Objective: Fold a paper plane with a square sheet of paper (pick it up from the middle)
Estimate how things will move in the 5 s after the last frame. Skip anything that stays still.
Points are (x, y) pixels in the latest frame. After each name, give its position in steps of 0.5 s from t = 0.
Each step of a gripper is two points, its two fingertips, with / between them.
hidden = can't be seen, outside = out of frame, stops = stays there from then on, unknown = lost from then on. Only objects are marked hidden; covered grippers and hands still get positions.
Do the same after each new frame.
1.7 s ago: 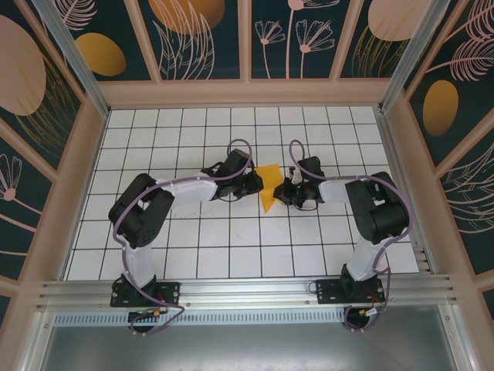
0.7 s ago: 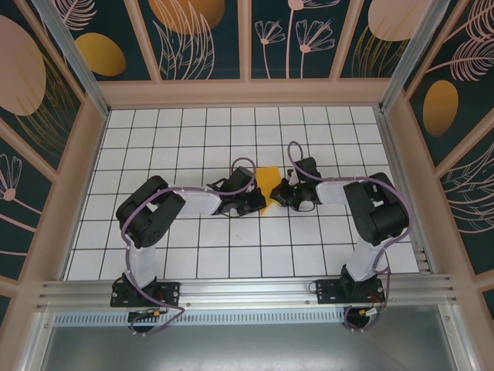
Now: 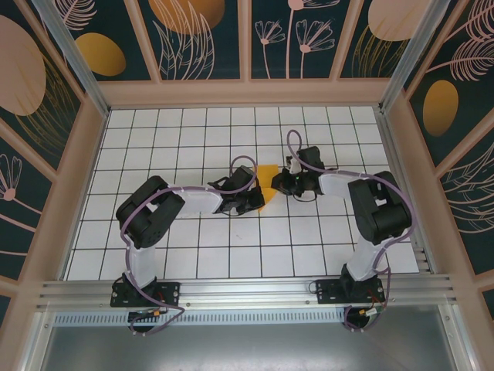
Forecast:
robot's left gripper: (261, 202)/(261, 202) (260, 202)/(260, 202) (259, 202)/(259, 202) (259, 202)/(259, 202) (259, 203)/(259, 203) (259, 202)/(259, 202) (258, 202)/(259, 202) (264, 198)/(265, 197) (261, 202)/(262, 202) (254, 210)/(254, 210) (243, 204)/(247, 203)
robot's right gripper: (271, 186)/(272, 186) (272, 187)/(273, 188) (274, 181)/(275, 181) (264, 190)/(264, 190) (272, 189)/(272, 189) (274, 183)/(274, 183) (269, 192)/(269, 192) (268, 192)/(268, 192) (268, 192)/(268, 192) (268, 192)/(268, 192) (263, 196)/(263, 196)

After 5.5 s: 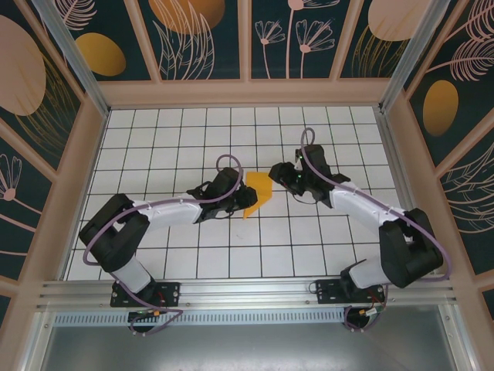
orange folded paper: (257, 191) (257, 191) (257, 191) (257, 191) (257, 191) (257, 191) (257, 191) (256, 190) (256, 190) (256, 189) (249, 182)
robot's left gripper: (250, 198)/(255, 197) (254, 199)/(255, 198) (249, 200)/(249, 200) (249, 200)/(249, 200) (249, 200)/(249, 200) (249, 200)/(249, 200) (249, 200)/(249, 200) (244, 199)/(246, 199) (227, 185)/(240, 183) (223, 182)/(242, 188) (230, 185)/(246, 195)
robot's right gripper: (271, 175)/(279, 180) (276, 183)/(287, 191) (270, 187)/(280, 195) (264, 191)/(272, 197) (264, 190)/(271, 196) (265, 190)/(272, 196) (261, 191)/(267, 196) (262, 193)/(262, 193) (265, 182)/(265, 182) (263, 184)/(263, 184) (256, 184)/(256, 184)

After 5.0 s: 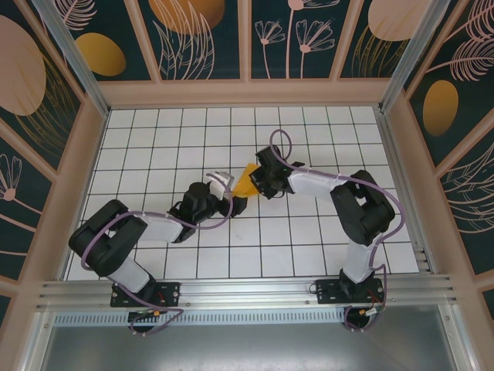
robot's left gripper: (230, 185)/(246, 196) (238, 188)/(248, 198) (240, 190)/(247, 197) (243, 190)/(246, 192) (242, 194)/(244, 196) (242, 193)/(244, 193) (241, 193)/(242, 193) (239, 192)/(241, 192) (239, 194)/(242, 193) (240, 193)/(245, 192) (243, 192)/(247, 192)
robot's right gripper: (256, 184)/(256, 184) (256, 184)/(256, 184) (253, 185)/(253, 185) (250, 181)/(255, 188) (259, 173)/(267, 181) (255, 178)/(262, 182) (248, 179)/(255, 183) (248, 182)/(256, 185) stops

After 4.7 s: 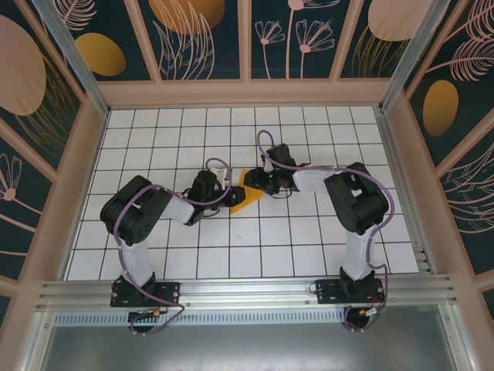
robot's right gripper: (245, 183)/(255, 187) (245, 183)/(255, 187) (251, 179)/(261, 184) (254, 185)/(264, 191) stops

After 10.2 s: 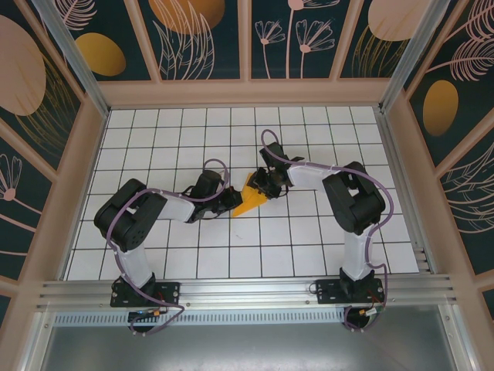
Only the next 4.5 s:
robot's right gripper: (253, 189)/(261, 195) (251, 186)/(260, 191) (250, 178)/(252, 178) (249, 194)/(249, 194) (250, 193)/(250, 193) (257, 187)/(257, 187) (265, 175)/(265, 175) (273, 162)/(273, 162) (249, 183)/(249, 183) (248, 190)/(248, 190)

